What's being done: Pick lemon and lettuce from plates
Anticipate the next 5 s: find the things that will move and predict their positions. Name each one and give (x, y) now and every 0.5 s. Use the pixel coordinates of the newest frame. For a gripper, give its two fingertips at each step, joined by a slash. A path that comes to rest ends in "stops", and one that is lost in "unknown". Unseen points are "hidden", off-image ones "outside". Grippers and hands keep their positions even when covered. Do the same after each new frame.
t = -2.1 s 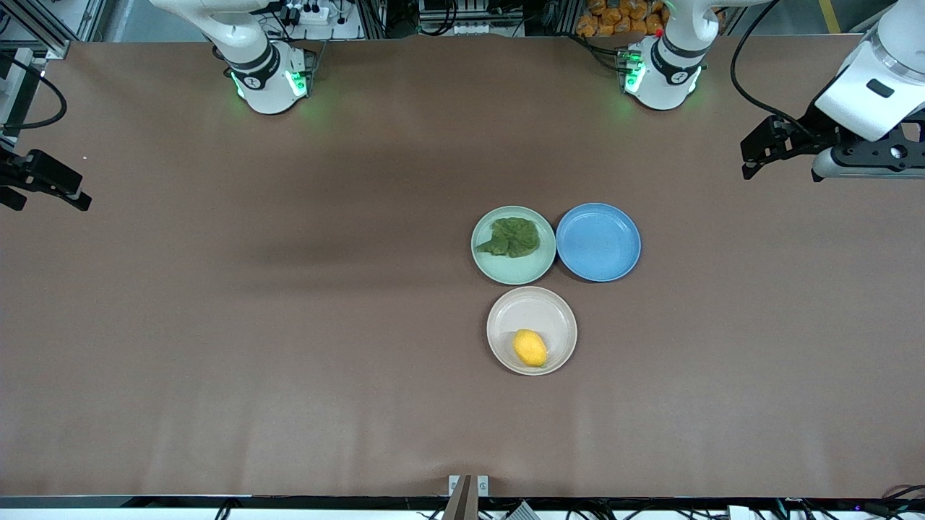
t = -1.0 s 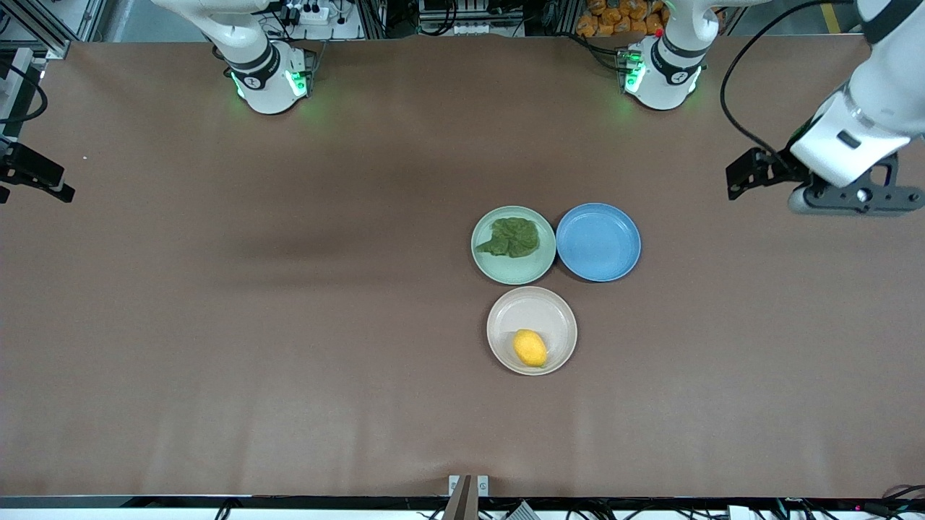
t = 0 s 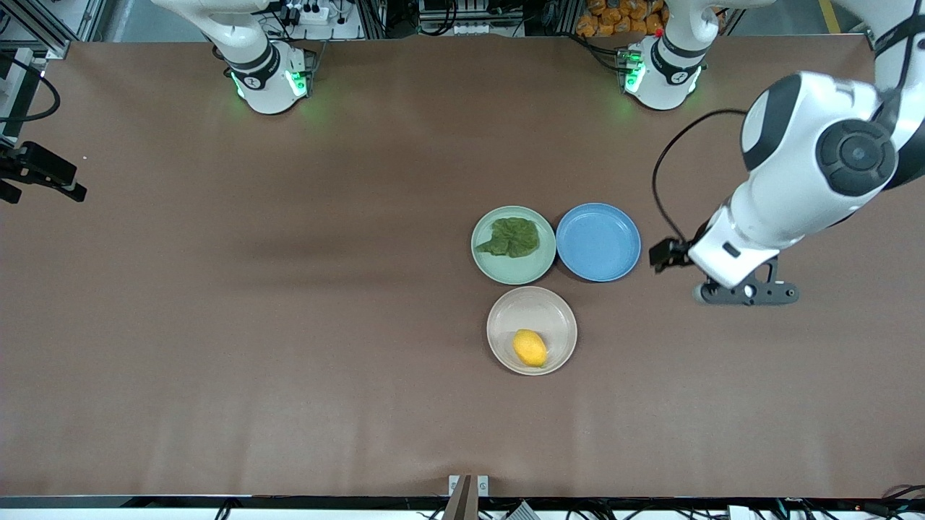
yellow lemon: (530, 348) (530, 348) (530, 348) (530, 348) (530, 348) (530, 348) (529, 349) (528, 351) (541, 353) (585, 339) (638, 306)
robot's left gripper: (658, 269)/(710, 270) (612, 309)/(656, 296) (582, 333)/(620, 315) (548, 350)/(580, 328) (529, 353)/(560, 333) (520, 356)/(550, 336) (516, 358)/(545, 339) (514, 360)/(536, 347) (527, 368)/(548, 354) (574, 353)/(599, 340) (625, 312)/(651, 303)
robot's right gripper: (22, 197)/(82, 196) (24, 198)/(84, 196) (66, 202)/(123, 202) (187, 227)/(240, 230) (350, 246)/(395, 256) (442, 235)/(480, 249) (471, 228)/(501, 237) (481, 242)/(509, 252) (488, 244)/(515, 253) (488, 248)/(508, 255) (494, 256)/(495, 256)

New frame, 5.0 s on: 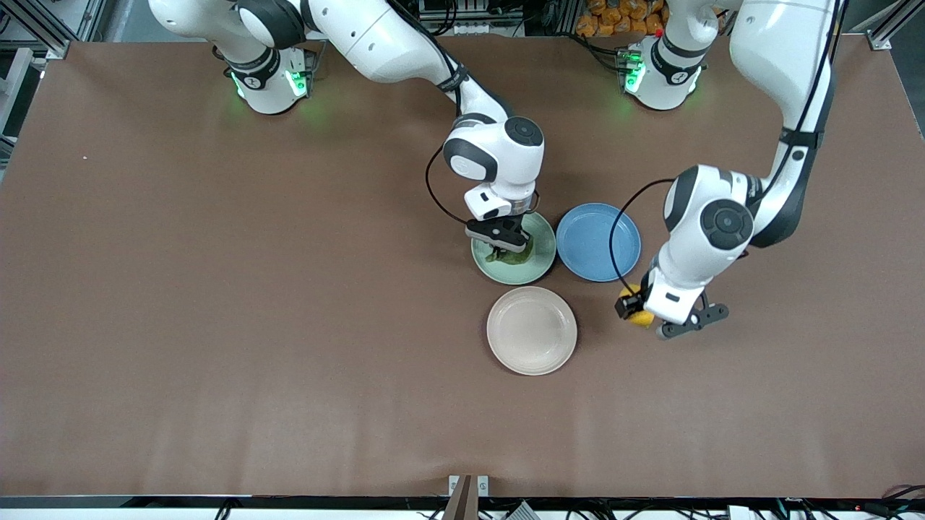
yellow lemon: (637, 308) (648, 279) (681, 277) (700, 287) (705, 287) stops
green lettuce leaf: (509, 244) (470, 253) (328, 268) (219, 294) (227, 302) (261, 306) (253, 303) stops
robot's left gripper: (624, 316)/(651, 306) (631, 282)/(658, 275) (666, 284)/(694, 279) (695, 291)/(725, 287) (687, 294)/(727, 290) (673, 269)/(714, 264) (669, 245)/(711, 239) (692, 237)/(741, 231) (742, 207)/(802, 203) (750, 177)/(814, 176) (746, 175)/(809, 175)
robot's right gripper: (495, 255)/(496, 256) (463, 265)/(465, 265) (304, 279)/(305, 280) (166, 302)/(168, 303) (249, 324)/(250, 324) (243, 317)/(245, 317) (218, 309)/(230, 314) (147, 296)/(183, 312) (77, 257)/(126, 265) (18, 218)/(74, 224) (20, 216)/(79, 221)

